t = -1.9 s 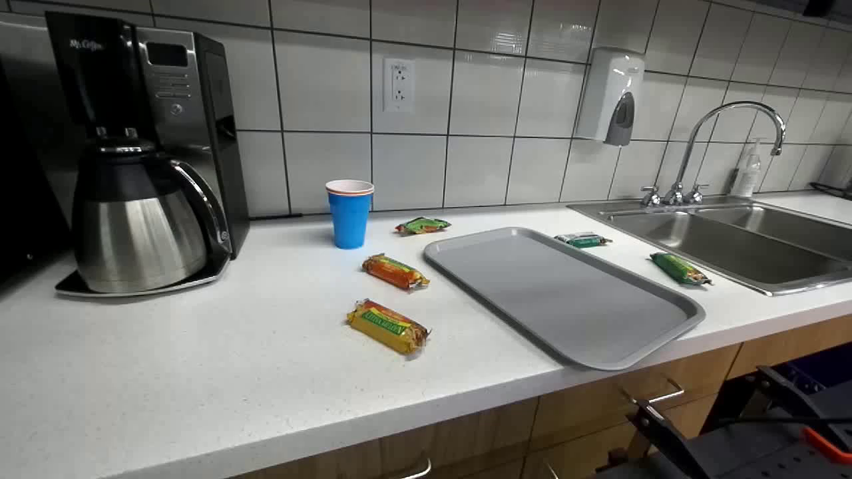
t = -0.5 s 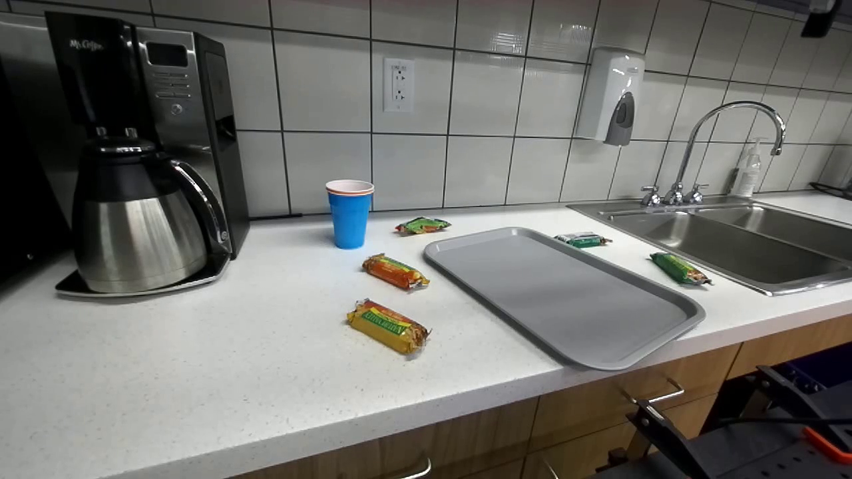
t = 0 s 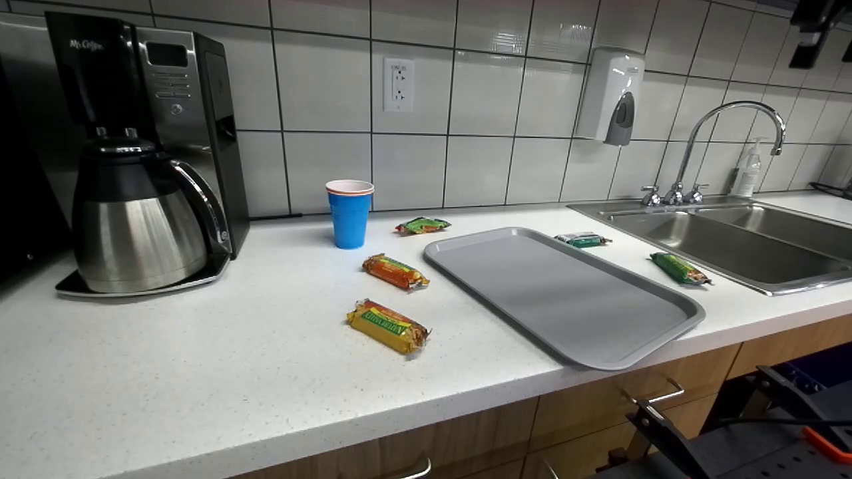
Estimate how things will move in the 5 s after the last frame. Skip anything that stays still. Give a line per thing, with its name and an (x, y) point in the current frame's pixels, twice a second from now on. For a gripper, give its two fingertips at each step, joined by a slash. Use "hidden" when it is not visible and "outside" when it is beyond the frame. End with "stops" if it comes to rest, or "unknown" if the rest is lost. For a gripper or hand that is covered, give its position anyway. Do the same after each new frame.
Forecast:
gripper: (849, 61)/(804, 68) (831, 92)/(787, 99) (806, 127)/(763, 134) (772, 166)/(730, 170) (748, 199)/(705, 203) (732, 224)/(689, 228) (721, 234)/(677, 239) (721, 234)/(677, 238) (720, 246)/(675, 248) (714, 260)/(667, 260) (710, 267)/(664, 266)

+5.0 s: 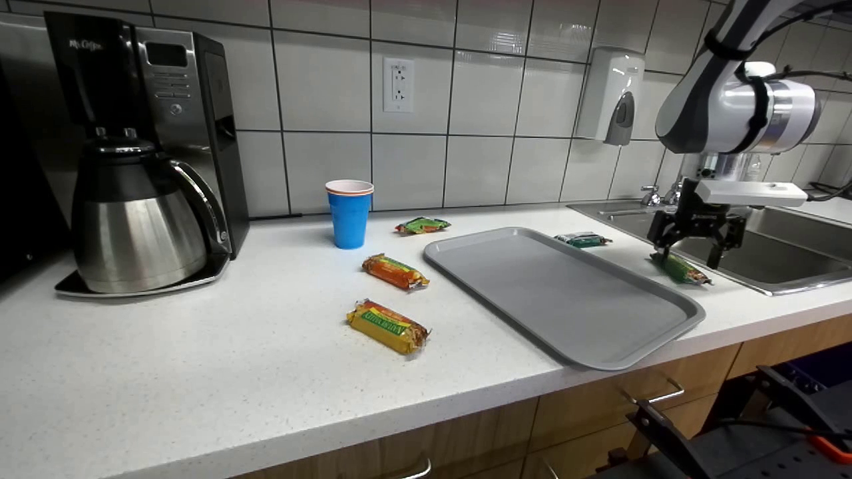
green granola bar: (680, 269) (680, 269) (680, 269) (688, 265) (697, 261) (704, 257) (689, 261) (672, 266) (656, 271) (648, 280) (644, 291)
gripper: (710, 267)/(664, 266) (710, 266)/(665, 266) (693, 273)/(672, 273) (697, 271)/(678, 271) (710, 263)/(691, 265) (716, 260)/(698, 263) (706, 264)/(690, 268) (684, 268)/(669, 273) (664, 270)/(650, 276) (654, 281)/(641, 287) (656, 282)/(637, 291)

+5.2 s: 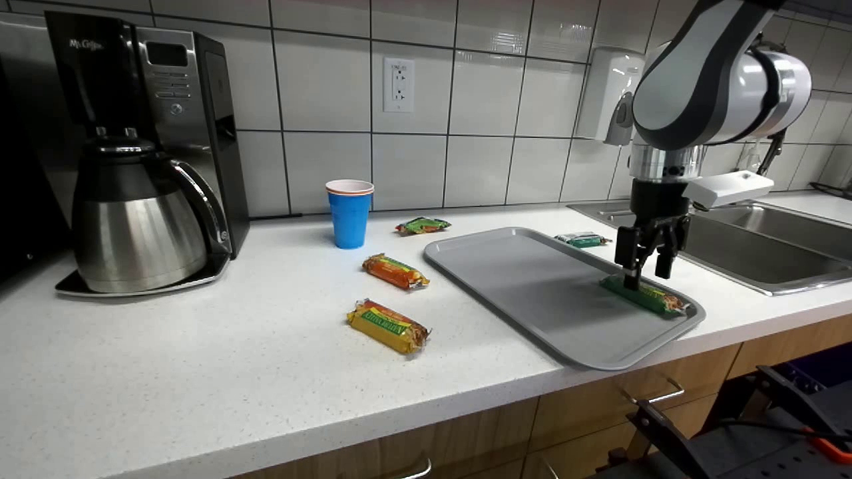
gripper: (659, 277)/(634, 289) (656, 260)/(624, 272) (650, 247)/(617, 257) (650, 248)/(617, 258) (650, 248)/(617, 258) (647, 246)/(616, 256) (642, 225)/(618, 234) (629, 221)/(605, 229) (615, 221)/(590, 228) (602, 225)/(570, 227) (593, 230)/(556, 229)

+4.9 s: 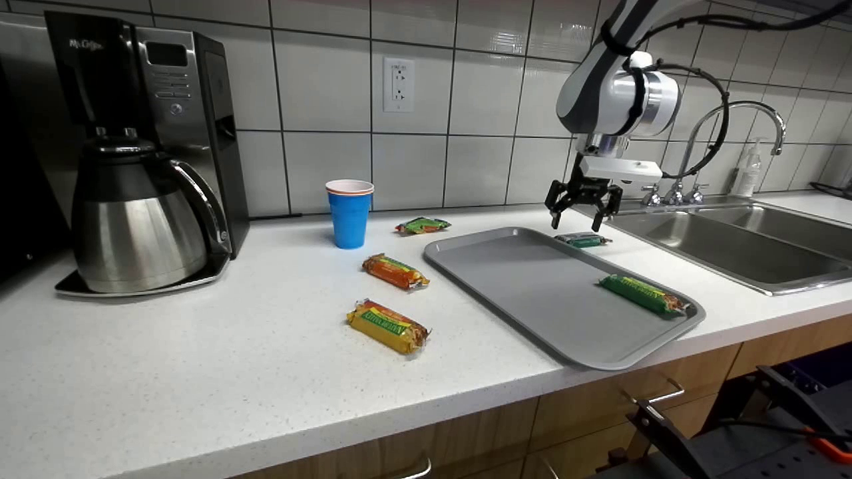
gripper: (593, 230)/(556, 229) (605, 232)/(565, 227) (605, 234)/(564, 226) (603, 235)/(563, 227) (606, 236)/(565, 227) (607, 236)/(567, 225) (599, 243)/(563, 230) (590, 245)/(558, 232) (587, 247)/(559, 235) (580, 246)/(566, 240) (580, 241)/(567, 235)

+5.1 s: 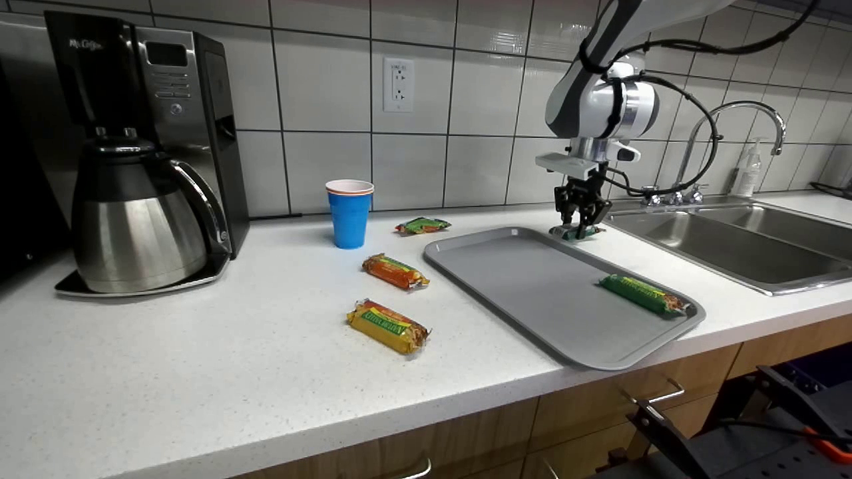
teal and white snack bar: (576, 232) (576, 231) (576, 231) (575, 233) (570, 245) (564, 257) (562, 263) stops
gripper: (581, 239)/(567, 233) (585, 225)/(570, 219) (588, 230)/(571, 224) (583, 240)/(564, 235) (576, 254)/(556, 249) (574, 266)/(553, 261) (580, 269)/(549, 261) (588, 262)/(543, 250) (578, 248)/(534, 235) (557, 232)/(515, 219) (531, 221)/(492, 207)

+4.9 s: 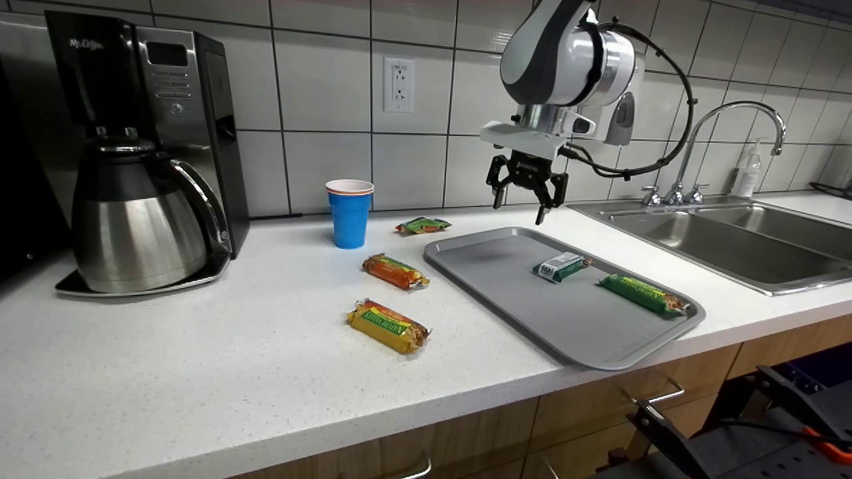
gripper: (538, 223)/(498, 209) (514, 219)/(477, 205) (494, 221)/(459, 207) (475, 220)/(442, 206) (462, 219)/(432, 206) (454, 224)/(426, 212) (448, 230)/(421, 219) stops

